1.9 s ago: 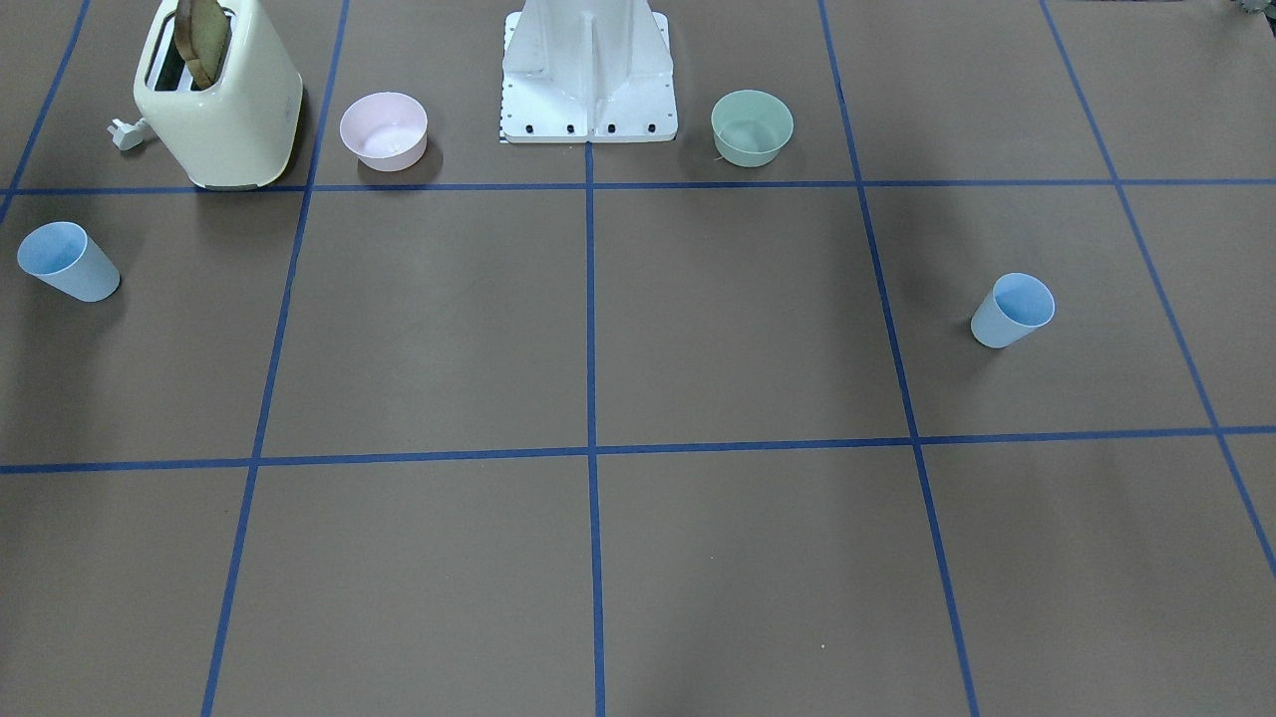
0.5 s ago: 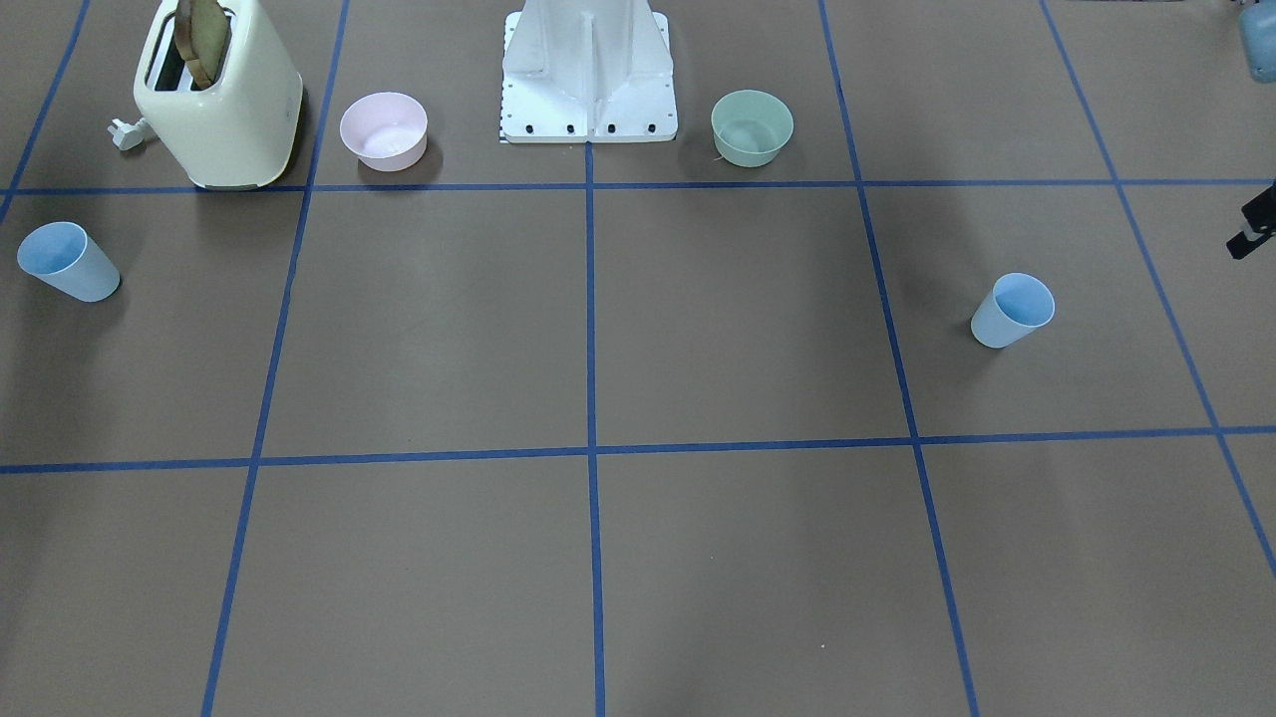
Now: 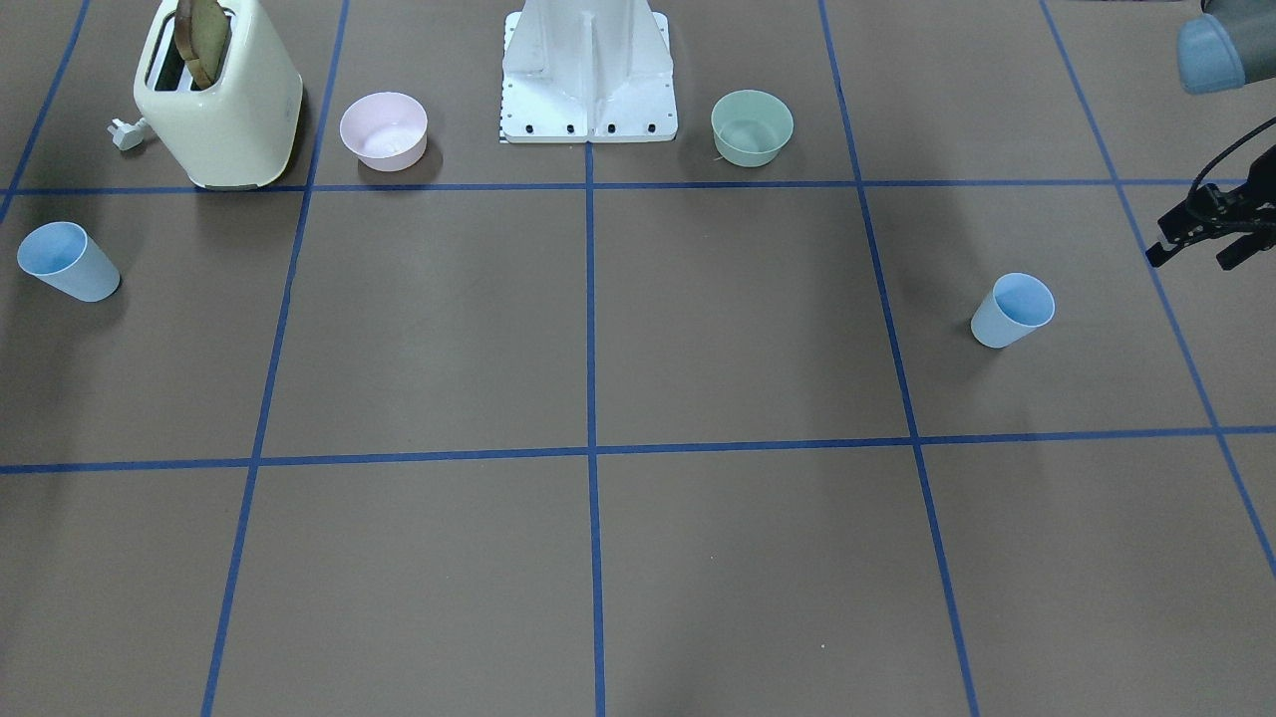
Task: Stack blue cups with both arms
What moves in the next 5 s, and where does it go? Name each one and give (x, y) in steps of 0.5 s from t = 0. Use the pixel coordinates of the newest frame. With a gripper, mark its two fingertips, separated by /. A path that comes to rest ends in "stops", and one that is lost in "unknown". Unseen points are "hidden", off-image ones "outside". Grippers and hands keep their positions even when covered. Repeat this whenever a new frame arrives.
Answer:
robot's left gripper: (1217, 266)/(1151, 262) (1165, 269)/(1103, 266) (1129, 275)/(1067, 274) (1120, 289)/(1057, 288) (1114, 299)/(1052, 299) (1086, 296)/(1029, 295) (1073, 296)/(1022, 295) (1072, 296)/(1023, 296) (1070, 298)/(1024, 298) (1060, 300)/(1018, 299) (1044, 302)/(1024, 302)
robot's right gripper: outside outside outside (9, 244)/outside (39, 248)/outside (54, 246)/outside (67, 245)/outside (72, 250)/(16, 275) (76, 253)/(20, 278) (72, 254)/(20, 278) (65, 262)/(34, 277)

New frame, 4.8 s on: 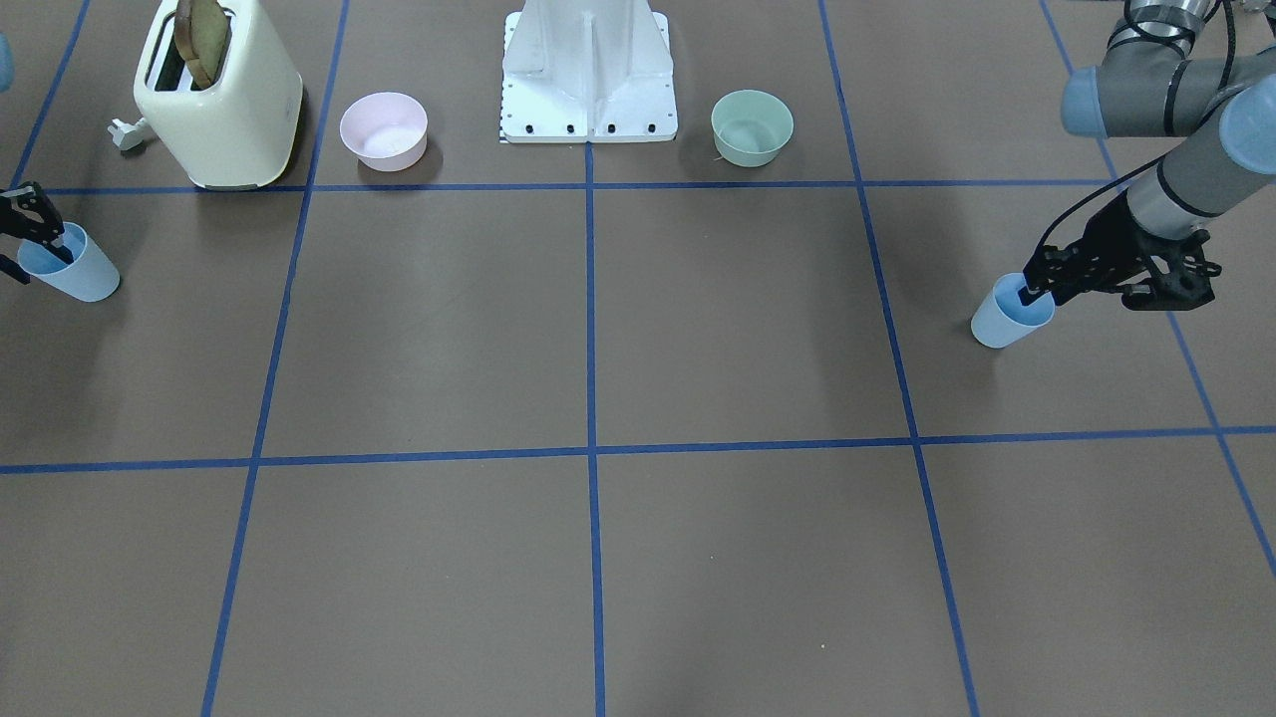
light blue cup: (70, 261) (72, 262) (73, 263) (68, 265) (49, 279) (34, 295) (52, 318) (105, 325) (200, 309) (293, 288) (341, 275)
light blue cup: (1011, 311) (1008, 310) (1004, 308) (999, 303) (964, 319) (923, 335) (819, 339) (722, 345) (654, 347) (621, 337) (606, 330)
robot's left gripper: (1054, 301)/(1019, 300) (1038, 303)/(1027, 303) (1036, 303)/(1029, 303) (1028, 299)/(1026, 299) (1002, 308)/(1000, 308) (955, 325)/(953, 325) (851, 327)/(849, 328) (744, 331)/(742, 331) (681, 336)/(679, 337) (645, 324)/(643, 325) (629, 313)/(627, 313)
robot's right gripper: (72, 256)/(25, 278) (52, 268)/(38, 274) (44, 271)/(37, 274) (37, 273)/(35, 274) (26, 283)/(23, 284) outside (7, 336)/(4, 337) (50, 342)/(46, 343) (168, 324)/(165, 325) (266, 301)/(263, 302) (312, 287)/(309, 289)

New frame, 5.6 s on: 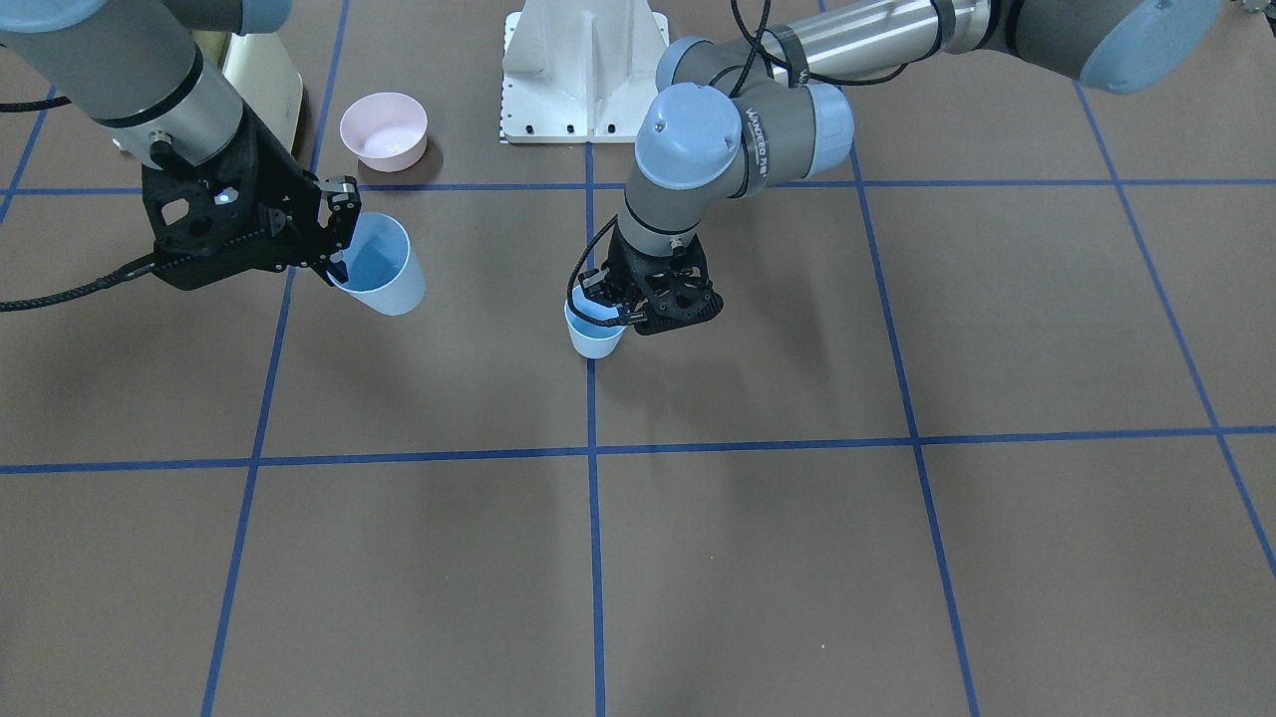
light blue cup: (377, 263) (403, 255) (433, 246) (479, 243) (523, 248) (568, 262) (590, 271) (593, 275) stops
robot's left gripper: (623, 308)/(621, 309) (623, 307)/(619, 307) (633, 306)/(602, 312) (676, 301)/(612, 311) (762, 306)/(693, 309) (852, 316)/(782, 313) (867, 319)/(797, 315) stops
robot's right gripper: (342, 278)/(340, 279) (370, 269)/(367, 270) (400, 261)/(397, 262) (449, 254)/(446, 255) (498, 257)/(495, 258) (544, 277)/(541, 278) (562, 281)/(560, 282) stops

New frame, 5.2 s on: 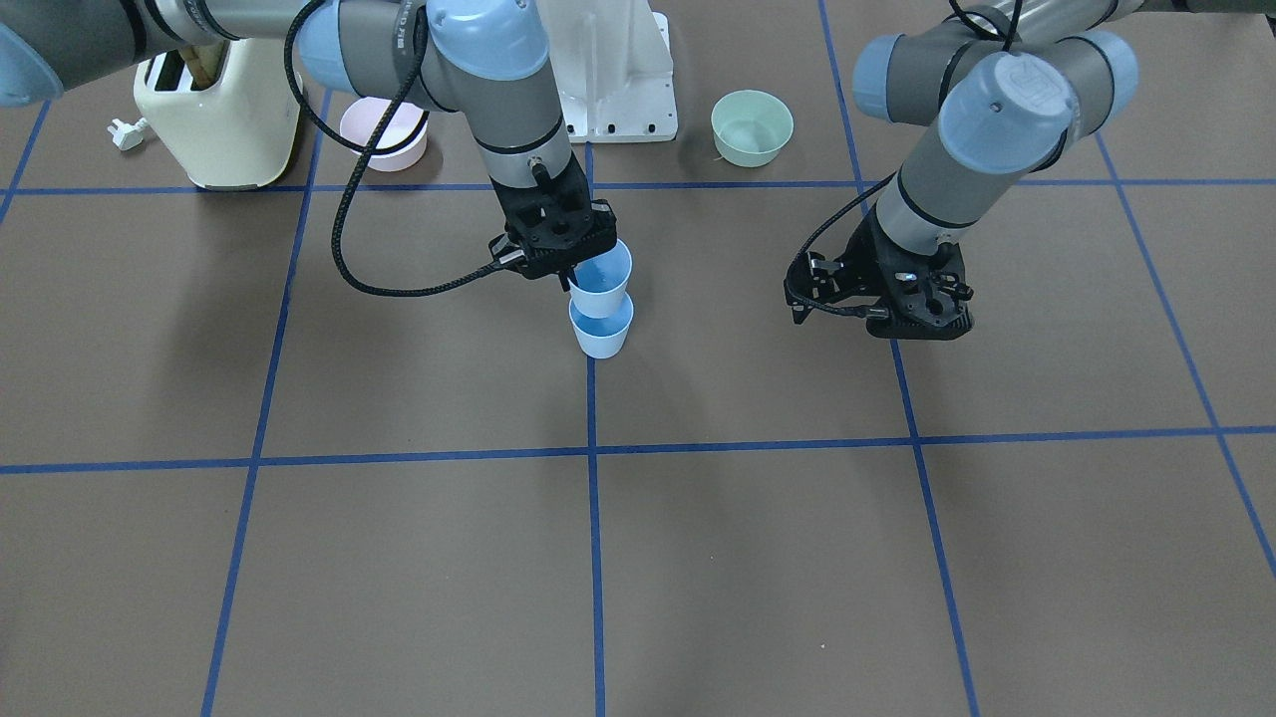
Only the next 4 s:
light blue cup: (598, 279) (600, 302) stops
robot's left gripper: (869, 320)/(798, 316) (869, 320)/(798, 316) (886, 325)/(813, 322) (961, 345)/(883, 338) (1146, 355)/(1059, 339) outside/(1263, 320) outside outside outside
robot's right gripper: (569, 286)/(567, 287) (587, 280)/(554, 294) (585, 283)/(508, 312) (453, 357)/(359, 379) (216, 417)/(104, 441) (21, 419)/outside outside outside outside

